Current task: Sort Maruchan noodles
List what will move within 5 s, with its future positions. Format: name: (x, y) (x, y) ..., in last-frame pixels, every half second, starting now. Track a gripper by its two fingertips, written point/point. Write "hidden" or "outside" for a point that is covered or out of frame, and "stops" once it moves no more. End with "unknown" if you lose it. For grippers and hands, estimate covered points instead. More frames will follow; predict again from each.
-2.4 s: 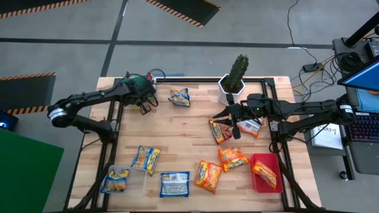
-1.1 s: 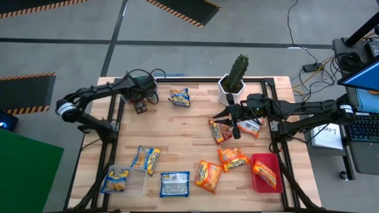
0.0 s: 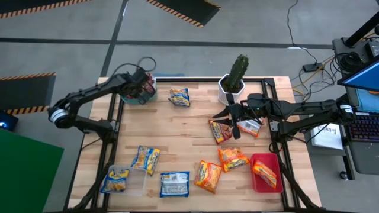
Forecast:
dark red noodle packet: (134, 93) (132, 90) (133, 90) (134, 92) (134, 93) (132, 93) (130, 93) hidden (127, 89) stops
robot's left gripper: (136, 90)/(136, 91) (132, 85)/(132, 85) (133, 85)/(133, 85) (131, 85)/(132, 85) (130, 85)/(132, 85) (128, 84)/(129, 84) (122, 90)/(124, 90) (124, 88)/(125, 89) (153, 101)/(154, 102) (161, 110)/(161, 112) (161, 111)/(161, 113)
robot's right gripper: (213, 121)/(213, 118) (213, 121)/(213, 119) (213, 121)/(213, 119) (213, 122)/(213, 119) (213, 122)/(213, 119) (213, 122)/(213, 119) (213, 122)/(213, 119) (213, 122)/(213, 119) (210, 119)/(210, 116) (195, 117)/(195, 115) (183, 108)/(184, 105)

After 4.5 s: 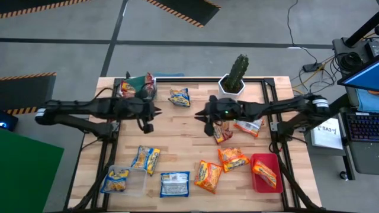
blue and yellow noodle packet: (179, 98) (179, 98) (179, 98) (179, 98) (180, 97) (181, 99) (182, 109) (183, 120) (184, 129) (186, 139) (188, 145)
robot's left gripper: (161, 110)/(161, 112) (161, 111)/(161, 113) (160, 107)/(160, 108) (160, 107)/(161, 108) (161, 108)/(161, 109) (161, 108)/(161, 109) (161, 108)/(162, 109) (163, 107)/(163, 109) (167, 109)/(167, 111) (174, 116)/(175, 124) (183, 139)/(181, 151)
robot's right gripper: (195, 117)/(195, 115) (183, 108)/(184, 105) (179, 106)/(181, 98) (177, 105)/(181, 97) (180, 105)/(184, 98) (182, 102)/(183, 100) (184, 107)/(184, 107) (187, 121)/(187, 121) (188, 129)/(188, 128) (191, 136)/(191, 136) (192, 146)/(192, 145)

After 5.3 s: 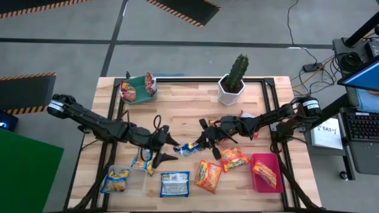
blue and yellow noodle packet: (188, 149) (189, 152) (189, 153) (191, 155) (183, 167) (145, 170) (130, 178) (129, 181) (130, 182) (131, 183) hidden
robot's left gripper: (180, 146)/(178, 158) (186, 151)/(184, 162) (186, 155)/(186, 158) (186, 158)/(185, 159) (177, 169)/(177, 170) (134, 172)/(135, 173) (125, 183)/(126, 183) (127, 190)/(127, 192) (120, 188)/(122, 195) (127, 183)/(129, 190) (133, 177)/(134, 179)
robot's right gripper: (192, 147)/(192, 146) (192, 150)/(192, 150) (192, 150)/(192, 148) (195, 149)/(193, 141) (207, 122)/(208, 115) (204, 127)/(205, 122) (203, 127)/(203, 123) (203, 127)/(203, 123) (203, 127)/(203, 123) (210, 117)/(210, 115) (210, 124)/(210, 124)

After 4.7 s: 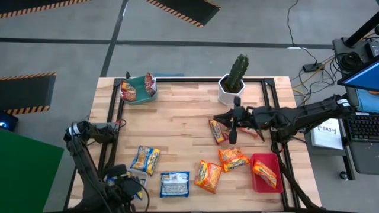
blue and yellow noodle packet: (131, 183) hidden hidden hidden (133, 172) stops
dark red noodle packet: (221, 130) (221, 130) (221, 130) (221, 130) (221, 130) (221, 130) (220, 130) (219, 131) (211, 132) (206, 134) (205, 134)
blue and yellow noodle packet: (146, 160) (146, 159) (147, 157) (149, 152) (151, 148) stops
clear plastic container: (127, 182) (126, 180) (125, 177) (126, 173) (127, 169) stops
blue and yellow noodle packet: (115, 181) (115, 181) (115, 179) (115, 175) (116, 172) stops
robot's left gripper: (131, 182)/(132, 188) (137, 176)/(137, 176) (133, 157)/(133, 157) (153, 155)/(153, 155) (166, 132)/(166, 132) (164, 125)/(164, 125) (166, 126)/(166, 126) stops
robot's right gripper: (213, 118)/(213, 118) (208, 125)/(208, 125) (208, 125)/(208, 125) (209, 127)/(209, 127) (220, 124)/(220, 124) (228, 125)/(229, 125) (224, 128)/(231, 124) (218, 130)/(227, 123) (206, 129)/(213, 124) (201, 131)/(204, 126) (200, 128)/(204, 123)

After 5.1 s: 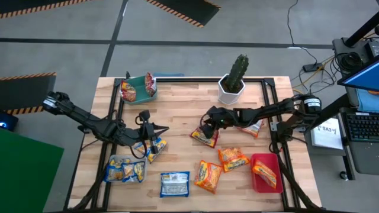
dark red noodle packet: (205, 134) (205, 134) (205, 134) (205, 134) (205, 134) (205, 134) (203, 135) (199, 133) (186, 120) (173, 102) (158, 89)
robot's left gripper: (169, 127)/(169, 127) (169, 127)/(169, 127) (169, 127)/(169, 127) (169, 127)/(169, 127) (169, 127)/(169, 127) (169, 127)/(169, 127) (170, 127)/(170, 127) (163, 121)/(163, 121) (146, 108)/(146, 108) (141, 104)/(141, 104) (137, 100)/(137, 100)
robot's right gripper: (199, 128)/(204, 123) (206, 133)/(211, 126) (212, 134)/(216, 126) (211, 137)/(215, 129) (210, 134)/(215, 127) (206, 132)/(210, 125) (202, 136)/(204, 132) (201, 131)/(201, 131) (188, 116)/(188, 116) (176, 101)/(176, 101) (162, 89)/(162, 89)

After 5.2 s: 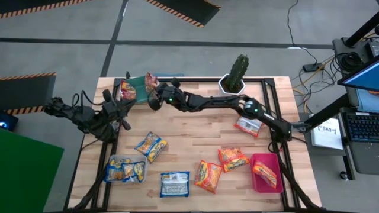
dark red noodle packet: (152, 84) (146, 82) (149, 82) (156, 92) (178, 124) (182, 130) (186, 135) stops
robot's left gripper: (137, 100)/(137, 100) (137, 100)/(137, 100) (137, 101)/(137, 101) (140, 109)/(140, 109) (149, 115)/(150, 123) (165, 123)/(167, 135) (181, 127)/(182, 137) (186, 128)/(186, 138) (188, 134)/(188, 139) stops
robot's right gripper: (156, 87)/(156, 87) (150, 82)/(150, 82) (151, 82)/(151, 82) (163, 98)/(163, 98) (184, 127)/(184, 127) (187, 135)/(187, 134) (189, 136)/(189, 136) (189, 137)/(189, 136) (189, 137)/(189, 136) (189, 137)/(189, 136) (189, 140)/(189, 132)

